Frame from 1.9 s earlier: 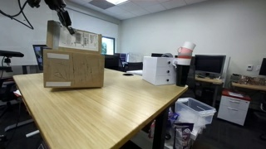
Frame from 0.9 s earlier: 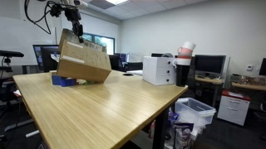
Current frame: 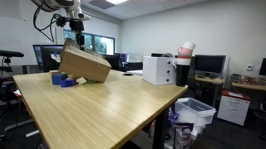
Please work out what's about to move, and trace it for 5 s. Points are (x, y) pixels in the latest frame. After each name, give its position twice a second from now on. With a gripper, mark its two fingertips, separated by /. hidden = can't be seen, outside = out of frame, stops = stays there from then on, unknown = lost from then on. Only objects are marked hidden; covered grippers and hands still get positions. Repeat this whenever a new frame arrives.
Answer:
cardboard box: (84, 63) (84, 63) (84, 63) (84, 64) (84, 64) (84, 64) (84, 63) (82, 62) (77, 61) (70, 60) (68, 60)
blue toy brick: (67, 83) (67, 83) (67, 83) (67, 83) (67, 83) (67, 83) (67, 83) (67, 83) (65, 83) (58, 85) (55, 86)
white toy brick: (81, 81) (82, 83) (82, 83) (82, 83) (82, 83) (82, 83) (82, 83) (82, 83) (82, 83) (78, 84) (76, 85)
gripper: (83, 51)/(83, 51) (83, 53)/(83, 53) (83, 55)/(83, 55) (82, 55)/(82, 55) (81, 56)/(81, 56) (82, 55)/(82, 55) (85, 51)/(85, 51) (85, 49)/(85, 49) (81, 47)/(81, 47) (76, 44)/(77, 44) (74, 41)/(75, 41)

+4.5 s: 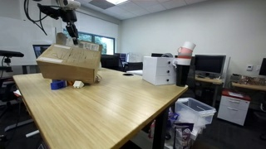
cardboard box: (70, 60) (68, 60) (69, 58) (68, 56) (65, 53) (61, 49) (60, 47) (59, 46) (58, 45) (58, 44) (61, 42)
blue toy brick: (58, 85) (55, 86) (54, 86) (53, 86) (53, 86) (53, 86) (53, 86) (53, 86) (52, 86) stops
gripper: (76, 44)/(77, 44) (74, 41)/(75, 41) (74, 35)/(74, 35) (71, 32)/(72, 32) (65, 26)/(66, 26) (57, 20)/(58, 20) (52, 15)/(53, 15) (49, 14)/(51, 14) (46, 13)/(48, 13) (45, 14)/(47, 13) (47, 12)/(49, 11)

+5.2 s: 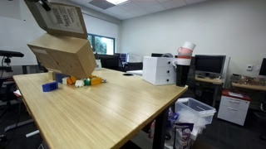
cardboard box: (63, 41) (73, 38) (82, 35) (86, 34) (87, 31) (89, 31) (91, 33) (93, 35) (96, 36) (98, 36) (98, 40)
gripper: (50, 11)/(51, 10) (59, 11)/(60, 10) (71, 9)/(71, 8) (74, 10)/(74, 9) (77, 8)/(78, 7) (80, 8)/(81, 7) (84, 8)/(85, 8) (86, 11)/(86, 11) (90, 13)/(90, 13) (91, 13)/(91, 13) (92, 18)/(92, 19)

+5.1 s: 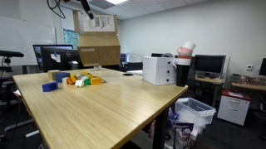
cardboard box: (98, 41) (105, 41) (113, 42) (113, 46) (116, 49) (116, 51) (120, 54) (120, 56) (120, 61) (119, 64) (118, 66)
gripper: (93, 18)/(93, 19) (98, 19)/(98, 20) (105, 19)/(105, 20) (106, 26)/(105, 27) (108, 30)/(108, 31) (110, 33)/(110, 34) (111, 36)/(111, 37) (110, 41)/(110, 42) (109, 46)/(108, 47) (104, 47)/(103, 48) (98, 49)/(98, 50)

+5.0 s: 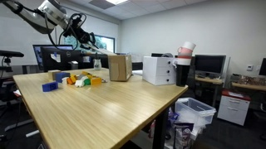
gripper: (98, 49)/(98, 50) (96, 48)/(93, 50) (91, 46)/(84, 52) (87, 43)/(77, 50) (84, 46)/(75, 52) (85, 47)/(74, 50) (85, 42)/(73, 45) stops

